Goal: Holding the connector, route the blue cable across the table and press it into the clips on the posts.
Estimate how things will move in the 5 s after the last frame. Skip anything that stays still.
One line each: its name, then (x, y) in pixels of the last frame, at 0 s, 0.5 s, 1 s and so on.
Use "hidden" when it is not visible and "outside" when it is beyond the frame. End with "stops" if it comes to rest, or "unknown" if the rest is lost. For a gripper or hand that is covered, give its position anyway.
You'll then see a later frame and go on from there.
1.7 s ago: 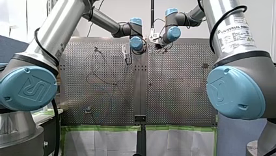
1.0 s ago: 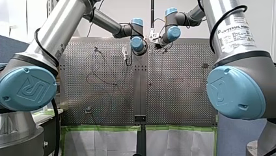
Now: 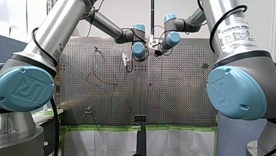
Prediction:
blue cable with connector: (113, 75) (114, 75) (115, 76) (116, 77) (117, 77) (117, 77) (118, 77) (119, 78) stops
robot's left gripper: (142, 56) (142, 63) (144, 75) (143, 86) (143, 87) (143, 83) (143, 86) (142, 84) (143, 86) (149, 84) (156, 82)
robot's right gripper: (156, 53) (158, 60) (161, 68) (163, 77) (166, 83) (167, 82) (170, 83) (173, 81) (174, 81) (177, 81) (179, 82)

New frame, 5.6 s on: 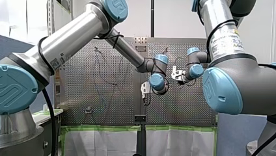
robot's left gripper: (163, 89) (165, 90) (165, 85) (166, 86) (165, 86) (165, 85) (164, 74) (167, 61) (165, 61) (158, 59) (159, 54)
robot's right gripper: (179, 82) (179, 82) (179, 82) (179, 82) (179, 82) (178, 82) (178, 72) (177, 59) (176, 52) (178, 50) (178, 48)

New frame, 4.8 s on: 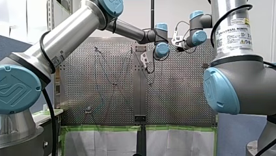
robot's left gripper: (157, 55) (161, 52) (162, 51) (160, 53) (161, 55) (162, 55) (158, 48) (154, 39) (157, 51) (153, 55) (147, 57)

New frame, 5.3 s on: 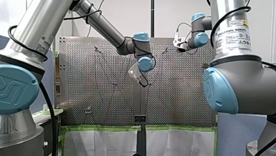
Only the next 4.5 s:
robot's left gripper: (147, 60) (140, 66) (132, 71) (125, 75) (121, 79) (118, 87) stops

